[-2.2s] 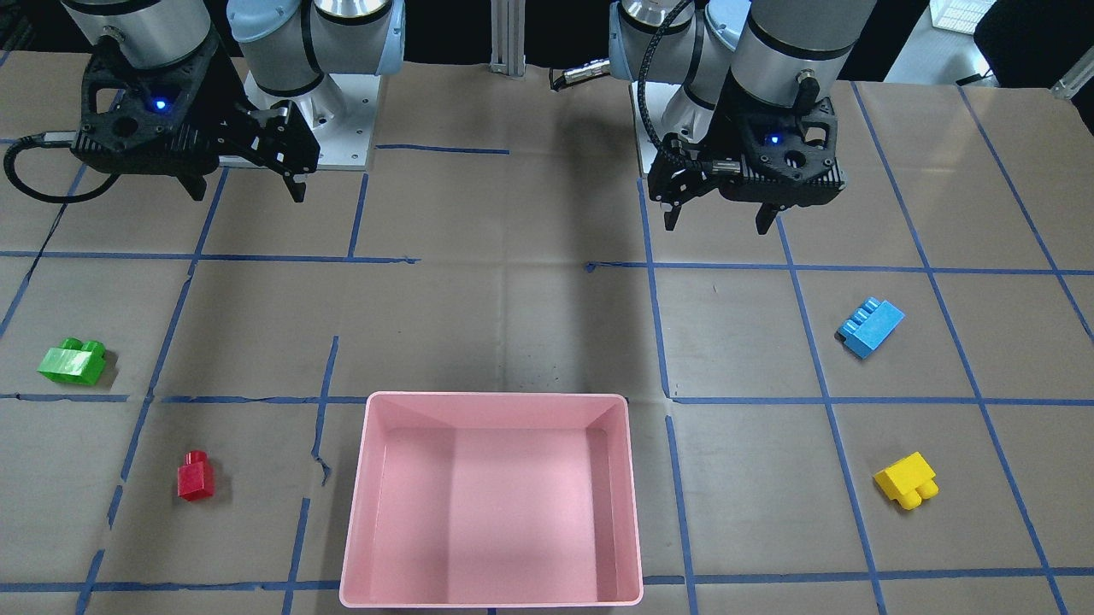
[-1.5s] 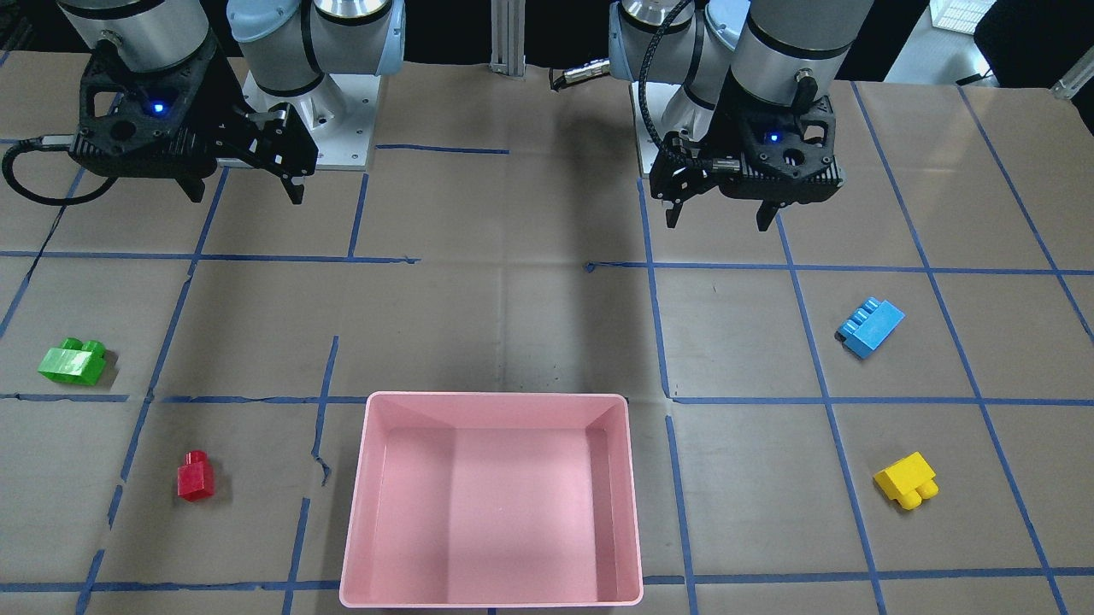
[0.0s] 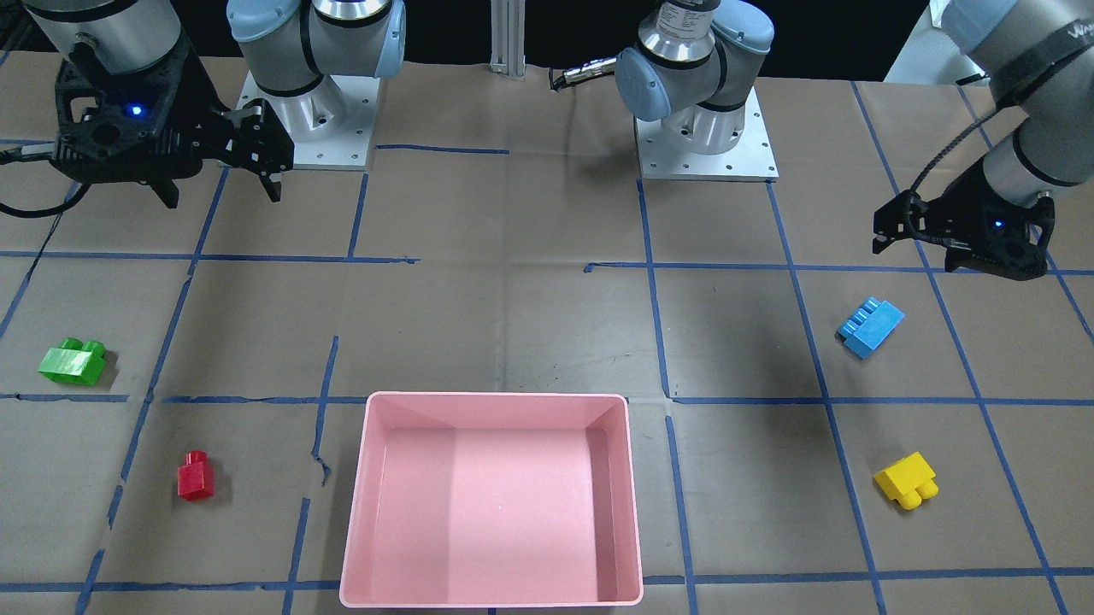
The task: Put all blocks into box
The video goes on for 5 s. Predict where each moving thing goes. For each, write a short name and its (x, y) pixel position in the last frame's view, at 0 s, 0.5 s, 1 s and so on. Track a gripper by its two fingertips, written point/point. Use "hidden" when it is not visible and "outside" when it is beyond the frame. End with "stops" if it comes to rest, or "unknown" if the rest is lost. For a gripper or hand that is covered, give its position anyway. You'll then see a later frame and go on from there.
blue block: (870, 326) (870, 326) (869, 328) (868, 330) (874, 334) (891, 342) (914, 353) (861, 391) (742, 450) (624, 486) (565, 498)
green block: (74, 360) (74, 360) (74, 360) (74, 360) (74, 360) (73, 361) (72, 363) (71, 364) (69, 365) (39, 369) (21, 363)
robot's left gripper: (945, 271)/(880, 253) (939, 320)/(882, 292) (900, 345)/(853, 312) (886, 344)/(845, 313) (882, 342)/(851, 318) (890, 342)/(859, 320) (923, 348)/(888, 325) (915, 391)/(871, 368) (781, 447)/(736, 414) (636, 490)/(593, 458) (590, 492)/(551, 463)
robot's right gripper: (266, 201)/(173, 206) (127, 224)/(34, 217) (8, 267)/outside outside (50, 360)/outside (88, 362)/(19, 367) (103, 363)/(36, 371) (106, 366)/(40, 372) (100, 370)/(49, 372) (79, 376)/(28, 377) (19, 368)/outside

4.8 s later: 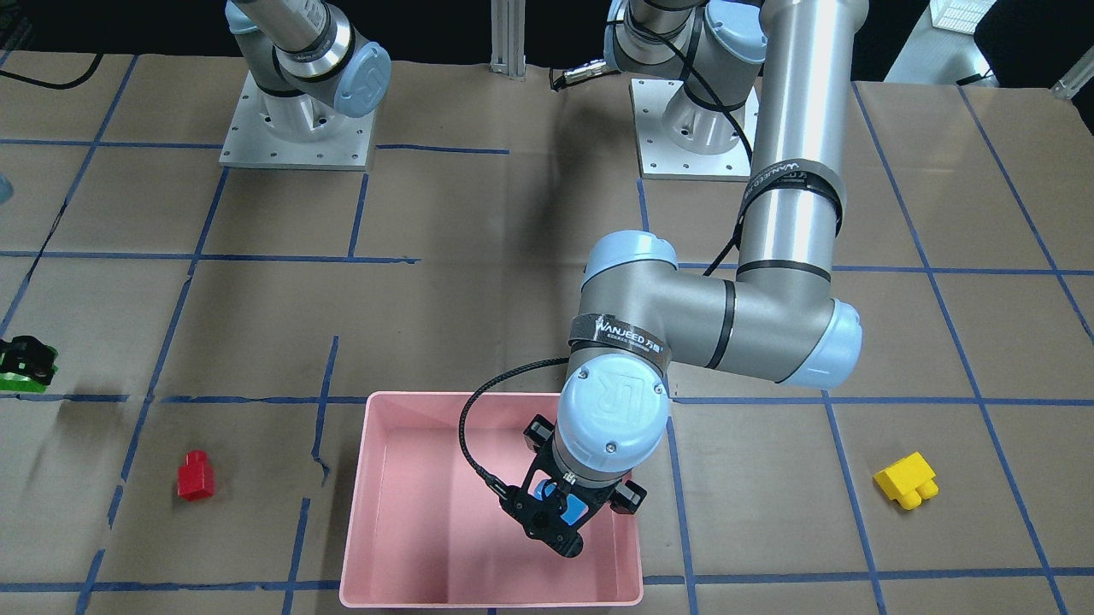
green block: (20, 371) (21, 355) (22, 339) (195, 374) (310, 417) (381, 463) (453, 509) (460, 515) stops
yellow block: (906, 480) (906, 480) (906, 480) (906, 480) (906, 480) (906, 479) (906, 478) (903, 480) (900, 481) (907, 483) (851, 483)
robot's left gripper: (598, 492)/(558, 462) (614, 494)/(565, 460) (789, 477)/(718, 444) (921, 460)/(862, 414) (938, 484)/(887, 433) (923, 494)/(876, 443) (922, 496)/(879, 449) (926, 500)/(883, 454) (918, 500)/(884, 461) (928, 500)/(895, 464) (885, 513)/(851, 470)
robot's right gripper: (50, 378)/outside outside (48, 345)/outside (214, 375)/(148, 376) (402, 431)/(342, 430) (469, 480)/(409, 482) (473, 481)/(398, 484) (406, 442)/(323, 441) (276, 432)/(188, 437) (199, 429)/(115, 439) (209, 441)/(130, 465)

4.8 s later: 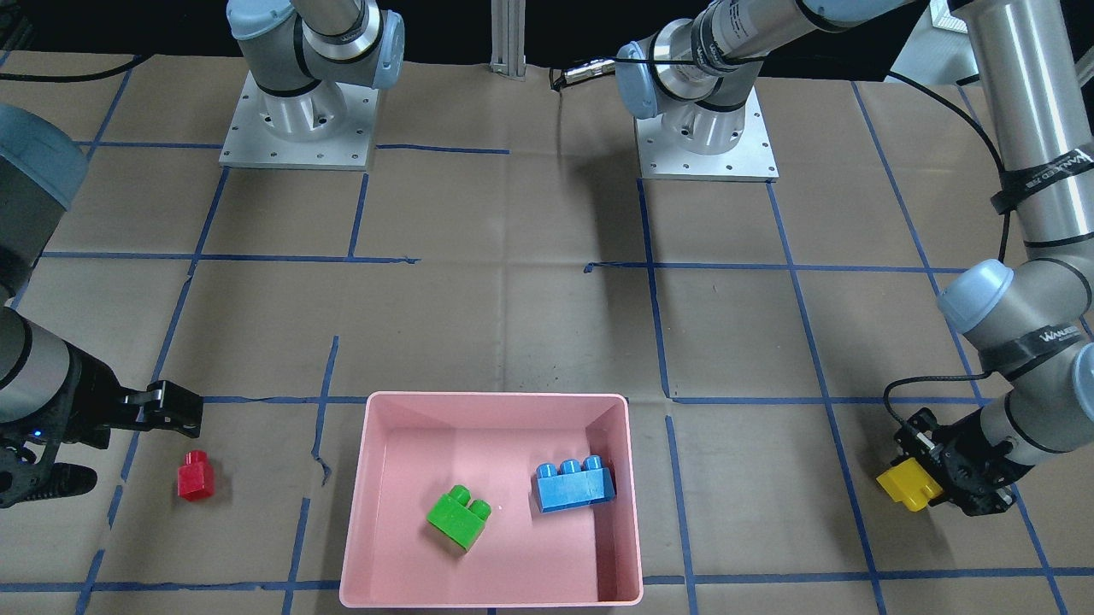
yellow block: (911, 483) (786, 482) (661, 480) (592, 492) (566, 518) (566, 553) (566, 569) stops
red block: (195, 475) (195, 475) (195, 475) (195, 476) (184, 480) (167, 485) (177, 476) (219, 458) (412, 442) (465, 451) (484, 463)
robot's left gripper: (923, 504)/(888, 466) (811, 516)/(782, 467) (669, 498)/(647, 448) (599, 510)/(584, 461) (622, 503)/(595, 433) (735, 400)/(689, 334) (783, 308)/(710, 267) (798, 249)/(714, 236) (816, 238)/(731, 239) (819, 233)/(734, 235) (821, 230)/(736, 233)
robot's right gripper: (200, 435)/(118, 452) (218, 451)/(143, 477) (229, 468)/(160, 495) (231, 467)/(175, 488) (213, 472)/(184, 483) (196, 479)/(169, 488) (171, 467)/(140, 473) (268, 448)/(237, 449) (440, 432)/(412, 429) (499, 449)/(473, 445) (500, 452)/(431, 442)

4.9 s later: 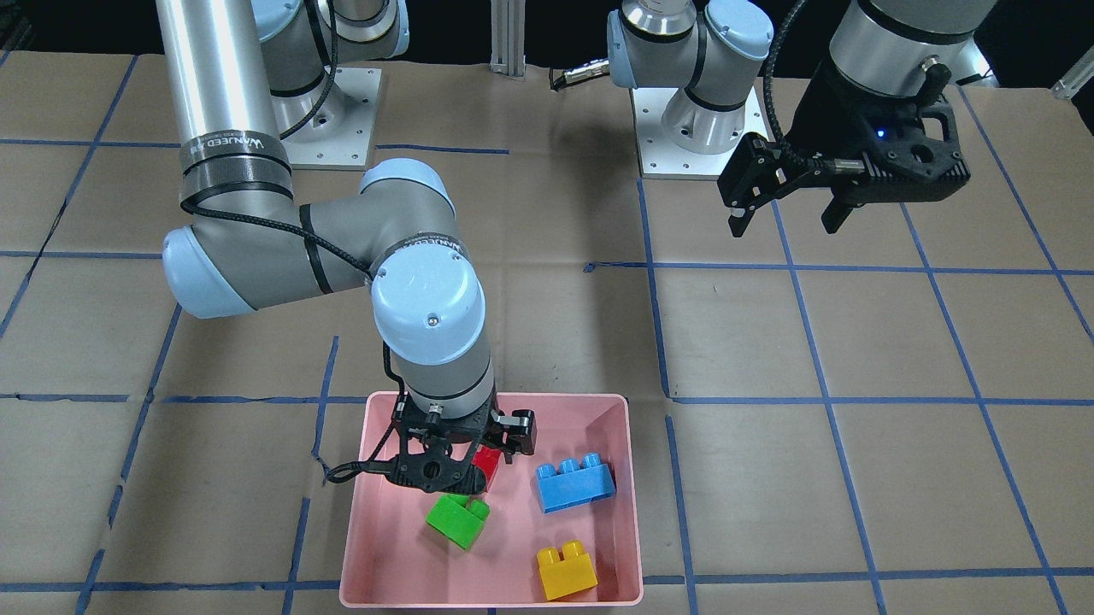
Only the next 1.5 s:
robot's right gripper: (502, 453)/(441, 444) (398, 411)/(317, 403) (312, 294)/(227, 290) (303, 237)/(217, 232)

